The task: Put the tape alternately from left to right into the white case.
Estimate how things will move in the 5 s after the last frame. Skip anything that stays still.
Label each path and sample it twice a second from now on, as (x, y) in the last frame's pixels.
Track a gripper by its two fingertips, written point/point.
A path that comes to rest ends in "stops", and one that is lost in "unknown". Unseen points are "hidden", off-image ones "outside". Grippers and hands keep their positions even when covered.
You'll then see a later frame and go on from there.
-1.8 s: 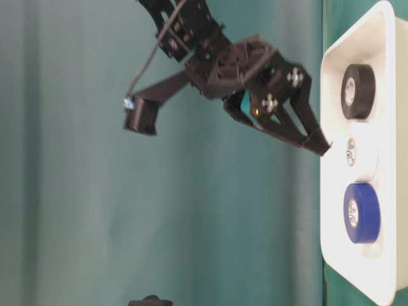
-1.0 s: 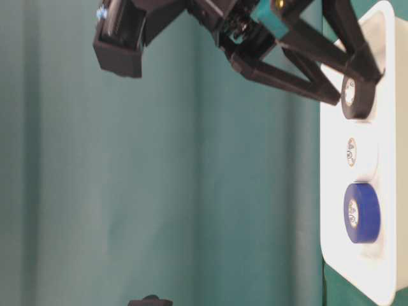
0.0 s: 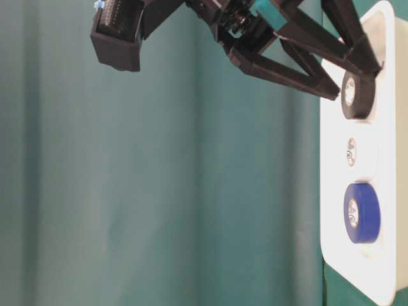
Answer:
red tape roll: hidden hidden hidden hidden hidden hidden hidden hidden (349, 233) (352, 191) (355, 157)
left gripper: outside outside outside outside outside outside outside outside (336, 229)/(341, 232) (341, 189)/(346, 192) (346, 156)/(351, 158)
right gripper: (338, 95)/(381, 70) (339, 95)/(382, 69) (344, 90)/(387, 66) (346, 87)/(389, 65) (347, 86)/(390, 64) (347, 86)/(390, 64) (347, 87)/(389, 64) (347, 87)/(389, 65) (346, 88)/(388, 66) (345, 90)/(387, 67) (344, 91)/(386, 68)

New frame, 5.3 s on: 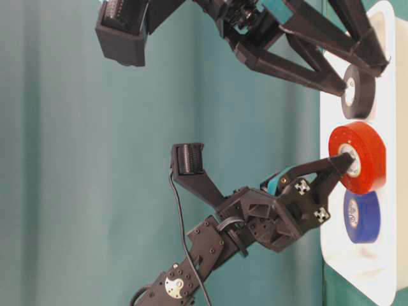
red tape roll: (358, 158) (358, 152) (379, 144) stops
left gripper: (348, 157)/(354, 159) (349, 150)/(355, 152) (342, 146)/(347, 150) (350, 154)/(356, 157) (334, 187)/(368, 193) (358, 224)/(396, 245) (383, 258)/(407, 280) (393, 272)/(407, 297) stops
right gripper: (345, 91)/(386, 68) (348, 88)/(390, 65) (349, 87)/(391, 64) (349, 87)/(391, 64) (349, 87)/(391, 64) (349, 87)/(391, 64) (349, 87)/(391, 64) (357, 77)/(396, 53) (386, 36)/(407, 13) (397, 10)/(407, 0) (406, 6)/(407, 0)

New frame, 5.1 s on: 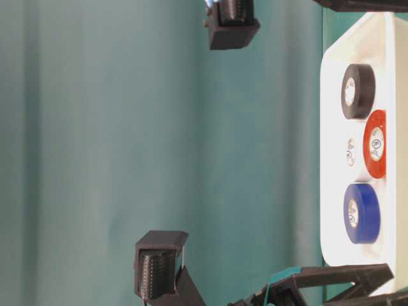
red tape roll: (379, 144) (379, 144) (379, 144) (379, 144) (379, 144) (379, 144) (379, 142) (379, 139) (379, 136) stops
teal tape roll: hidden hidden hidden (374, 62) (345, 108) (329, 168) (331, 194) (345, 197) (358, 201) (372, 205) (377, 228)
left gripper: (393, 273)/(407, 298) (393, 273)/(407, 298) (397, 275)/(407, 302) (399, 277)/(407, 304) (403, 281)/(407, 305) (407, 285)/(407, 305) stops
right gripper: (407, 5)/(407, 0) (407, 10)/(407, 0) (407, 5)/(407, 0) (370, 50)/(376, 43) (330, 109)/(337, 104) (318, 168)/(325, 164) (322, 193)/(329, 191) (336, 197)/(344, 195) (351, 200)/(358, 199) (356, 206)/(363, 203) (359, 212)/(367, 208)

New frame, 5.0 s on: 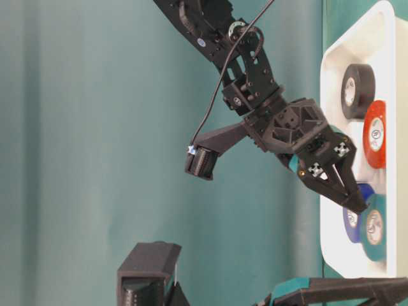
left gripper: (407, 287)/(407, 305) (407, 287)/(407, 305) (407, 287)/(407, 305) (407, 287)/(407, 305) (407, 282)/(407, 305) (407, 254)/(407, 271) outside outside outside outside outside
right gripper: (360, 212)/(367, 208) (333, 200)/(341, 196) (320, 174)/(342, 169) (334, 138)/(364, 126) (354, 115)/(388, 92) (365, 103)/(400, 79) (371, 97)/(405, 73) (376, 92)/(407, 68) (382, 85)/(407, 62) (386, 80)/(407, 56) (386, 80)/(407, 56)

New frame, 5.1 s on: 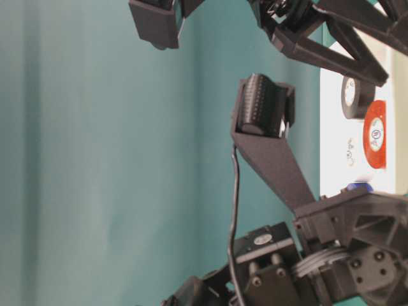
yellow tape roll: hidden hidden (400, 203) (372, 194) (348, 181) (325, 168) (309, 151) (327, 115) (345, 81) (368, 72) (370, 75)
left gripper: outside outside (399, 214)/(400, 218) (357, 193)/(364, 196) (336, 182)/(343, 184) (316, 170)/(321, 171) (302, 153)/(307, 155) (319, 118)/(324, 119) (336, 84)/(340, 86) (340, 79)/(345, 80) (321, 108)/(328, 111)
right gripper: (386, 80)/(407, 56) (386, 80)/(407, 56) (386, 80)/(407, 56) (386, 80)/(407, 56) (382, 81)/(407, 56) (377, 82)/(407, 57) stops

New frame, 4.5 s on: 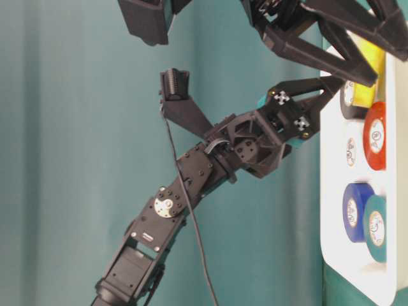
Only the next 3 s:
left gripper: (340, 78)/(346, 80) (321, 108)/(328, 111) (327, 167)/(334, 171) (344, 229)/(371, 248) (359, 257)/(392, 281) (355, 257)/(386, 281) (324, 280)/(348, 305)
right gripper: (375, 81)/(407, 55) (375, 81)/(407, 55) (375, 81)/(407, 55) (375, 81)/(407, 55) (375, 81)/(407, 55) (370, 82)/(406, 55) (318, 62)/(346, 31)

